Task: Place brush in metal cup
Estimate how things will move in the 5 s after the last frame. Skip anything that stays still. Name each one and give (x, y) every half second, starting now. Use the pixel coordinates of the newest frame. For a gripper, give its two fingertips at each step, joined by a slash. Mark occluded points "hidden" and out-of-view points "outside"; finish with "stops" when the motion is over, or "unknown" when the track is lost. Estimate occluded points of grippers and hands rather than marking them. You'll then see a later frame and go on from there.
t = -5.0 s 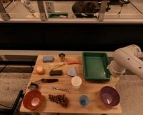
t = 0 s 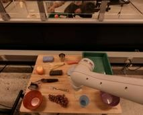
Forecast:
robot's right gripper: (76, 96)/(68, 78) (72, 96)/(64, 79) (68, 97)/(60, 80) (65, 97)/(57, 80) (63, 96)/(55, 80) (60, 95)/(53, 78) (58, 92)/(51, 76) (56, 88)/(50, 73) (51, 86)/(47, 71) (50, 85)/(46, 71) (52, 86)/(48, 73)

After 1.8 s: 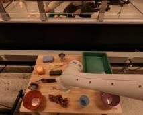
robot's right gripper: (64, 97)/(56, 80) (60, 96)/(53, 79) (59, 94)/(52, 77) (57, 90)/(50, 74) (53, 87)/(48, 71) (51, 85)/(46, 71) (51, 86)/(48, 72) (52, 86)/(48, 72) (52, 86)/(48, 73) (52, 85)/(50, 75) (53, 84)/(51, 77)

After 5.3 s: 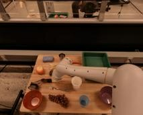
black dish brush: (43, 83) (43, 83) (43, 83) (43, 84) (44, 84) (44, 84) (44, 84) (44, 83) (44, 82) (45, 81) (46, 79)
robot's right gripper: (53, 82)/(52, 78) (52, 85)/(49, 75) (53, 87)/(49, 74) (52, 86)/(48, 73) (53, 85)/(49, 72) (52, 84)/(50, 73) (52, 83)/(49, 73) (51, 80)/(50, 77) (52, 77)/(52, 76) (53, 75)/(53, 74) (53, 71)/(53, 70)

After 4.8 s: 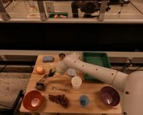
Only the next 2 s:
black dish brush: (45, 80) (47, 78) (50, 75) (52, 72) (54, 69)
robot's right gripper: (53, 73)/(53, 72) (53, 70)/(53, 69) (53, 68)/(53, 67) (54, 66)/(54, 65) (56, 63)/(56, 62)

